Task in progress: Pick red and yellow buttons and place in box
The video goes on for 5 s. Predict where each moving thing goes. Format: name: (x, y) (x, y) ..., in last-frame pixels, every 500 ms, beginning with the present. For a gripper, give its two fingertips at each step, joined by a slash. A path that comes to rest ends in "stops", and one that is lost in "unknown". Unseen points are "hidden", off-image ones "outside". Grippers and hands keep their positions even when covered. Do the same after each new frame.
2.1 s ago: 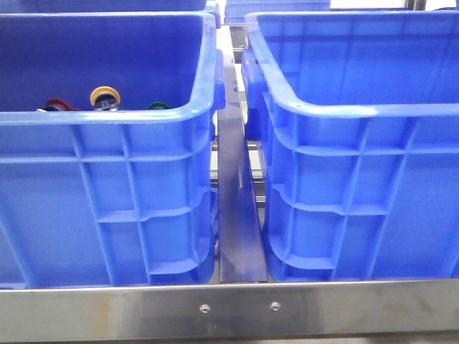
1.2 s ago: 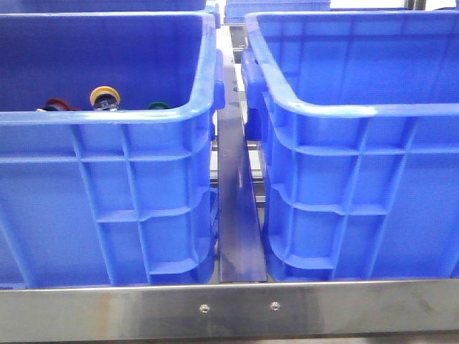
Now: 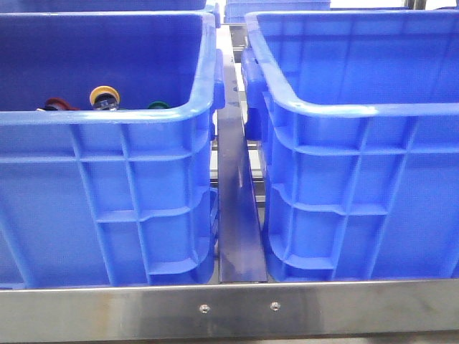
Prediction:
red mushroom push button: (52, 118) (52, 118) (50, 120) (48, 116) (38, 71) (67, 25) (155, 4) (204, 4) stops
left gripper: outside (0, 100)/(33, 100) (17, 115)/(44, 117) (32, 121)/(54, 125) (23, 71)/(45, 80) (53, 23)/(79, 31) (137, 0)/(170, 3) (184, 0)/(219, 0) stops

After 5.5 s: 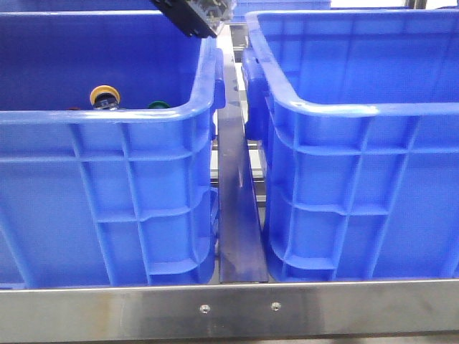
red mushroom push button: (204, 4) (204, 4) (209, 3) (250, 6) (347, 26) (370, 72) (363, 96) (365, 103) stops
left gripper: (184, 0)/(219, 0) (183, 0)/(220, 0) (177, 1)/(229, 0) (169, 6)/(251, 0) (169, 6)/(251, 0) (169, 6)/(251, 0) (169, 7)/(251, 0) (170, 9)/(252, 0) (165, 17)/(253, 0) (116, 34)/(204, 17) (57, 52)/(142, 38)
right gripper: outside outside outside outside (360, 0)/(393, 2) (356, 57)/(389, 58) (343, 81)/(381, 82) (337, 90)/(387, 90) (366, 39)/(416, 39) outside outside

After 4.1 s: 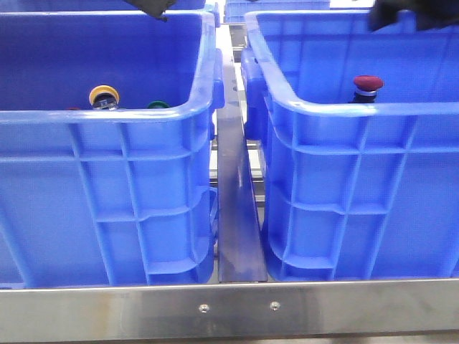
yellow mushroom push button: (105, 105) (105, 105) (105, 105) (105, 105) (105, 105) (106, 106) (108, 110) (113, 67) (163, 24) (235, 22) (235, 22)
left gripper: (164, 19)/(253, 0) (105, 37)/(191, 21) (45, 56)/(130, 42) (30, 83)/(109, 72) (62, 111)/(134, 101) (72, 117)/(131, 110) (93, 115)/(120, 114) (98, 74)/(125, 73) (146, 19)/(176, 28) (219, 12)/(255, 26) (219, 12)/(255, 26)

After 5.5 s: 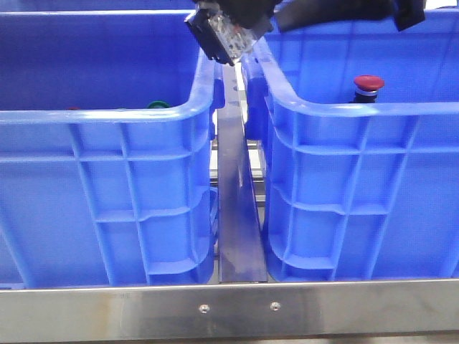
yellow mushroom push button: (235, 22) (241, 9) (410, 4) (454, 43) (442, 85) (435, 103) stops
left gripper: (219, 12)/(255, 26) (204, 19)/(268, 32) (201, 25)/(267, 43) (201, 24)/(268, 42) (201, 24)/(268, 42) (201, 24)/(268, 41) (202, 21)/(270, 38) outside outside outside outside
right gripper: (277, 23)/(287, 0) (258, 0)/(269, 0) (415, 0)/(439, 0) (446, 13)/(458, 16) (429, 73)/(456, 74) (420, 98)/(456, 97) (419, 83)/(458, 83) outside outside outside outside

